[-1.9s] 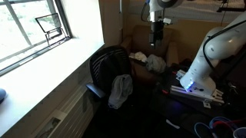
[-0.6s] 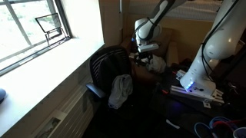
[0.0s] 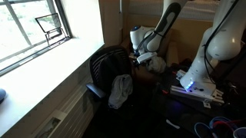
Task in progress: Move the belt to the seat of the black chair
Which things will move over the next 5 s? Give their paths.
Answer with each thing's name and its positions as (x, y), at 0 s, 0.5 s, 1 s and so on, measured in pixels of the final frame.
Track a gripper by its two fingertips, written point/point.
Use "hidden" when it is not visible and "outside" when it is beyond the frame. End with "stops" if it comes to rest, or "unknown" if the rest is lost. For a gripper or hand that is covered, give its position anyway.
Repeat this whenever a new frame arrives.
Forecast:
gripper: (147, 65)/(138, 69) (147, 67)/(138, 69) (145, 68)/(136, 70) (144, 67)/(136, 70) (143, 67)/(135, 69) (141, 70)/(133, 73) (139, 70)/(132, 73) (139, 71)/(131, 73) (138, 71)/(130, 72) (137, 72)/(132, 72) (135, 72)/(134, 72)

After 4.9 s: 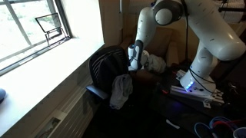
brown leather belt: (131, 71) (134, 68) (137, 66) (135, 59) (133, 55) (129, 47) (120, 38) (113, 30) (118, 26) (123, 25) (127, 35)
gripper: (136, 72)/(133, 72) (139, 69)/(139, 70) (142, 59)/(141, 59) (138, 48)/(137, 48) (136, 53)/(136, 53) (132, 37)/(132, 37) (123, 20)/(123, 20) (112, 14)/(112, 14) outside outside (152, 19)/(152, 19)

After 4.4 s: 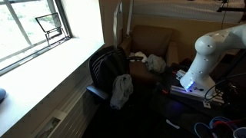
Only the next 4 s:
brown leather belt: (122, 23) (126, 33) (130, 43) (132, 52) (128, 56) (123, 59) (123, 65) (124, 71) (125, 76)
gripper: outside (152, 12)/(151, 12) (151, 33)/(150, 33) (138, 32)/(137, 32) (134, 36)/(133, 36) (126, 39)/(125, 39) (122, 40)/(121, 40) (127, 43)/(120, 43) (137, 46)/(126, 47)

